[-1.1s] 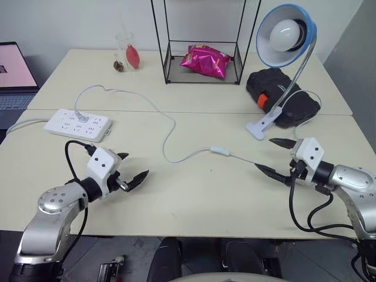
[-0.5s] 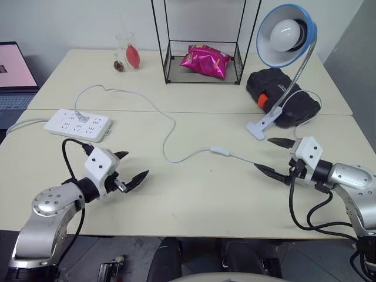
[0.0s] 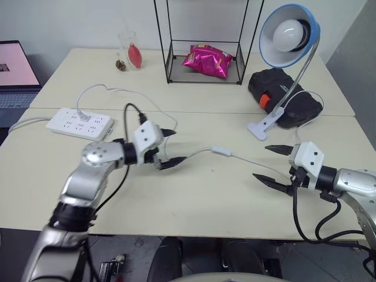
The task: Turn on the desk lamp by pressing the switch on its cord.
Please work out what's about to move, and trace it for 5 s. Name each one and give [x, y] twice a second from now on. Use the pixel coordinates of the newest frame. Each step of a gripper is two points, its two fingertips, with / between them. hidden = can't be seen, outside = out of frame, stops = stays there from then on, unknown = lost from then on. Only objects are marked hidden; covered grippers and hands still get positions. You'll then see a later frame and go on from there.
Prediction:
left gripper: [177, 133]/[187, 157] [202, 135]/[208, 159] [211, 138]/[216, 161] [215, 141]/[218, 160] [216, 146]/[218, 153] [214, 141]/[215, 147] [215, 139]/[213, 147] [219, 139]/[216, 148] stops
right gripper: [264, 147]/[252, 173] [265, 152]/[252, 177] [265, 154]/[250, 180] [264, 155]/[250, 181] [264, 155]/[250, 181] [259, 152]/[245, 178] [250, 145]/[236, 174] [233, 140]/[222, 168] [231, 139]/[222, 165] [224, 131]/[217, 157] [221, 133]/[217, 155]

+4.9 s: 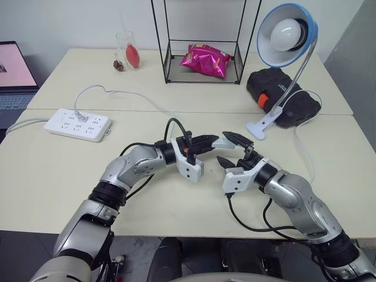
right gripper: [222, 132]/[217, 156] [219, 138]/[219, 151] [221, 138]/[220, 151] [223, 137]/[221, 150] [219, 142]/[218, 152] [217, 145]/[217, 152] [218, 145]/[218, 152] [219, 144]/[218, 153] [219, 145]/[218, 154] [219, 145]/[218, 154] [230, 148]/[226, 160]

